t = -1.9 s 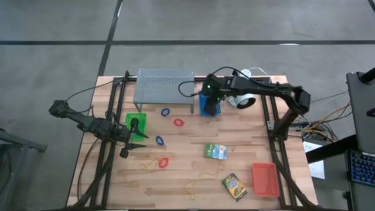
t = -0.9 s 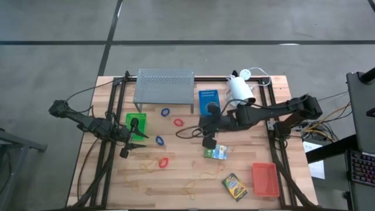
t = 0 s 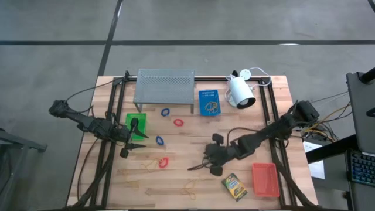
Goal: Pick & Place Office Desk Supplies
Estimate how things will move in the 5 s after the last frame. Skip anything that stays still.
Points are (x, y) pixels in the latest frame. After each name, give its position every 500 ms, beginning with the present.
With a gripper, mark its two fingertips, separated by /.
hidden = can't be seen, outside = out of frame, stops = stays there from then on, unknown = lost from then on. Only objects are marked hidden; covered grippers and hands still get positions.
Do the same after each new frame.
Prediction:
robot's right gripper: (204, 160)/(204, 156) (202, 174)/(202, 170) (205, 177)/(205, 173) (206, 175)/(206, 172) (206, 174)/(206, 173) (206, 174)/(206, 174) (205, 172)/(205, 172) (202, 170)/(202, 170) (205, 153)/(205, 153) (209, 126)/(209, 126) (211, 106)/(211, 106)

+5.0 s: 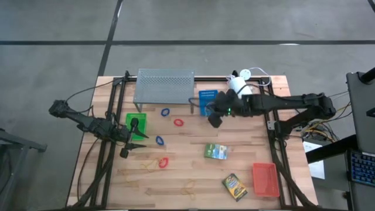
robot's right gripper: (211, 106)/(211, 106) (213, 92)/(213, 92) (209, 98)/(209, 98) (206, 104)/(206, 104) (207, 106)/(207, 106) (208, 107)/(208, 107) (208, 108)/(210, 107) (208, 108)/(210, 107) (207, 103)/(208, 102) (204, 118)/(205, 115) (199, 151)/(198, 147)

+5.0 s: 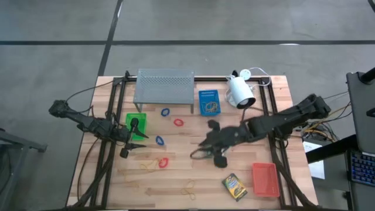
tan rubber band: (189, 190) (189, 190) (189, 190) (189, 190) (189, 190) (189, 190) (189, 190) (189, 190) (189, 190) (190, 187) (191, 179)
robot's right gripper: (199, 151)/(198, 147) (196, 170)/(195, 167) (196, 186)/(195, 183) (194, 189)/(193, 185) (194, 189)/(193, 186) (194, 190)/(193, 187) (194, 189)/(193, 187) (193, 188)/(193, 188) (193, 188)/(193, 188) (192, 186)/(192, 186) (192, 175)/(192, 175)

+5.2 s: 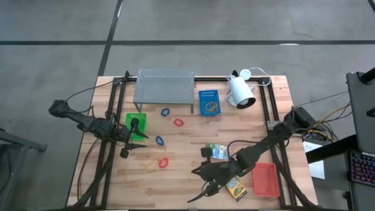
tan rubber band: (192, 175) (194, 162) (195, 145) (195, 134) hidden (206, 99) (208, 99) stops
robot's right gripper: (192, 171)/(192, 171) (195, 158)/(195, 158) (195, 142)/(195, 142) (198, 122)/(198, 122) (205, 105)/(205, 105) (209, 94)/(209, 94) (208, 97)/(208, 97) (208, 99)/(208, 99) stops

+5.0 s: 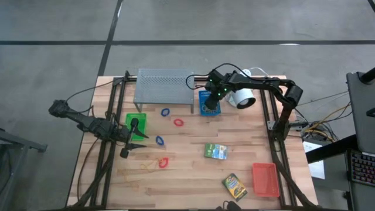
robot's right gripper: (209, 102)/(210, 101) (209, 102)/(210, 100) (208, 103)/(210, 101) (208, 104)/(211, 100) (208, 103)/(211, 98) (206, 105)/(209, 100) (206, 106)/(209, 100) (204, 103)/(207, 98) (196, 110)/(197, 103) (188, 121)/(187, 112) (184, 129)/(183, 120)

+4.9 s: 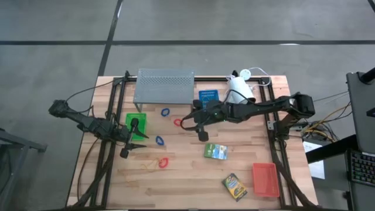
robot's left gripper: (149, 139)/(146, 147) (149, 139)/(146, 147) (149, 139)/(146, 147) (149, 139)/(146, 147) (149, 139)/(146, 147) (149, 137)/(147, 145) (151, 132)/(150, 140) (152, 139)/(154, 146) (146, 152)/(149, 158) (148, 158)/(151, 163) (148, 161)/(151, 166)
robot's right gripper: (184, 129)/(183, 120) (191, 127)/(191, 118) (204, 123)/(204, 114) stops

